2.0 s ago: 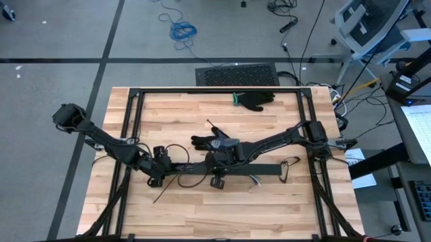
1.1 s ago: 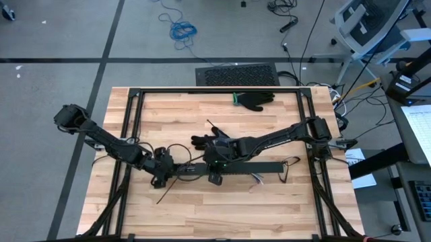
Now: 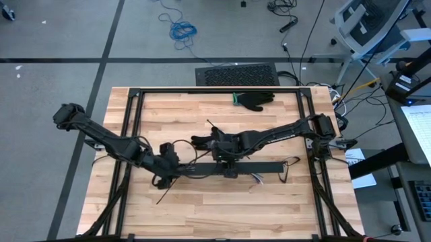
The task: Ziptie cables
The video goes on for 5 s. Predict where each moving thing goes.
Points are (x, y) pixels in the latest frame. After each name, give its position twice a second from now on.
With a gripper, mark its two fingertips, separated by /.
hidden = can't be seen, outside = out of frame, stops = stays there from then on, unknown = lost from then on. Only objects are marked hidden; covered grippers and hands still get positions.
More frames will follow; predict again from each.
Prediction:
robot's left gripper: (178, 162)/(178, 177) (193, 156)/(194, 171) (193, 164)/(193, 178) (191, 164)/(191, 178) (193, 161)/(192, 175) (194, 162)/(194, 175) stops
robot's right gripper: (223, 164)/(224, 157) (236, 163)/(236, 155) (240, 160)/(241, 153) (236, 161)/(238, 154) (232, 161)/(234, 154) (232, 161)/(234, 154) (231, 161)/(233, 154) (226, 160)/(228, 154) (217, 170)/(218, 164) (222, 166)/(222, 166) (227, 166)/(227, 166)

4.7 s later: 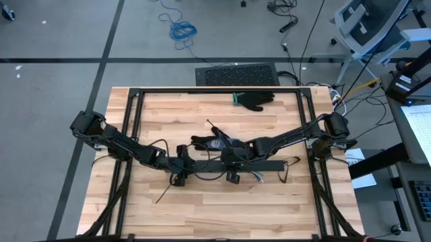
black cable duct cover: (233, 166) (233, 166) (233, 166) (236, 166) (239, 165) (239, 165) (238, 165) (240, 164) (241, 164) stops
robot's right gripper: (226, 166)/(226, 166) (225, 166)/(225, 166) (215, 166)/(215, 166) (218, 168)/(218, 168) (229, 168)/(229, 168) (232, 168)/(232, 168) (216, 161)/(216, 161) (209, 166)/(209, 166) (216, 166)/(216, 166) (222, 166)/(222, 166) (225, 167)/(225, 167)

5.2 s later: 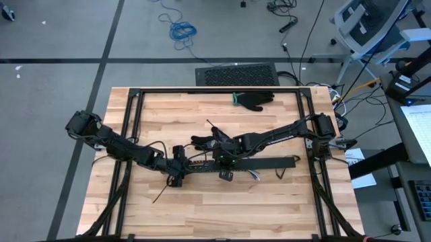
robot's left gripper: (190, 165)/(190, 174) (191, 164)/(191, 174) (192, 163)/(193, 174) (194, 161)/(193, 176) (201, 156)/(201, 171) (204, 158)/(205, 173) (206, 160)/(206, 174) (208, 161)/(208, 175) (208, 159)/(209, 171) stops
robot's right gripper: (224, 167)/(224, 167) (218, 168)/(218, 168) (217, 168)/(217, 168) (215, 170)/(216, 167) (217, 168)/(217, 164) (220, 162)/(221, 158) (220, 162)/(221, 158) (219, 161)/(219, 158) (219, 162)/(220, 158) (224, 170)/(224, 166) (221, 165)/(222, 162)

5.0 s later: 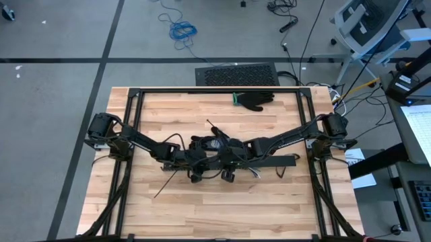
robot's left gripper: (209, 159)/(210, 169) (209, 159)/(209, 169) (209, 159)/(210, 169) (209, 159)/(210, 170) (206, 155)/(207, 170) (197, 155)/(199, 170) (198, 159)/(199, 174) (199, 159)/(200, 172) stops
robot's right gripper: (221, 165)/(222, 162) (220, 165)/(221, 162) (212, 165)/(213, 163) (209, 165)/(210, 162) (208, 168)/(210, 162) (208, 168)/(210, 161) (208, 168)/(210, 161) (209, 167)/(211, 160) (216, 167)/(218, 161) (225, 162)/(225, 161) (227, 162)/(227, 162)

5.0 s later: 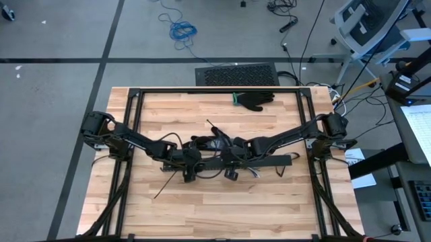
black cable duct cover: (240, 161) (237, 163) (236, 163) (229, 163) (225, 163) (224, 163) (224, 161) (224, 160) (224, 159) (217, 160) (212, 161)
robot's right gripper: (227, 162)/(227, 162) (224, 162)/(224, 162) (224, 162)/(224, 162) (218, 164)/(218, 164) (210, 164)/(210, 164) (204, 160)/(204, 160) (200, 156)/(200, 156) (235, 160)/(235, 160) (237, 160)/(237, 160) (232, 160)/(232, 160) (221, 161)/(221, 161)

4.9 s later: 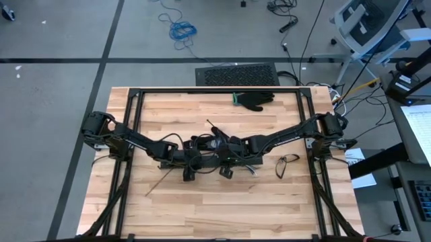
robot's left gripper: (201, 158)/(201, 167) (202, 157)/(202, 167) (201, 157)/(202, 167) (201, 157)/(202, 167) (200, 157)/(201, 167) (200, 167)/(198, 177) (200, 163)/(200, 172) stops
robot's right gripper: (222, 161)/(222, 161) (212, 158)/(212, 158) (229, 151)/(229, 151) (238, 158)/(238, 158) (225, 167)/(225, 167) (220, 167)/(220, 167) (223, 164)/(223, 164) (227, 159)/(227, 159) (227, 159)/(227, 159) (219, 161)/(219, 161) (215, 162)/(215, 162)

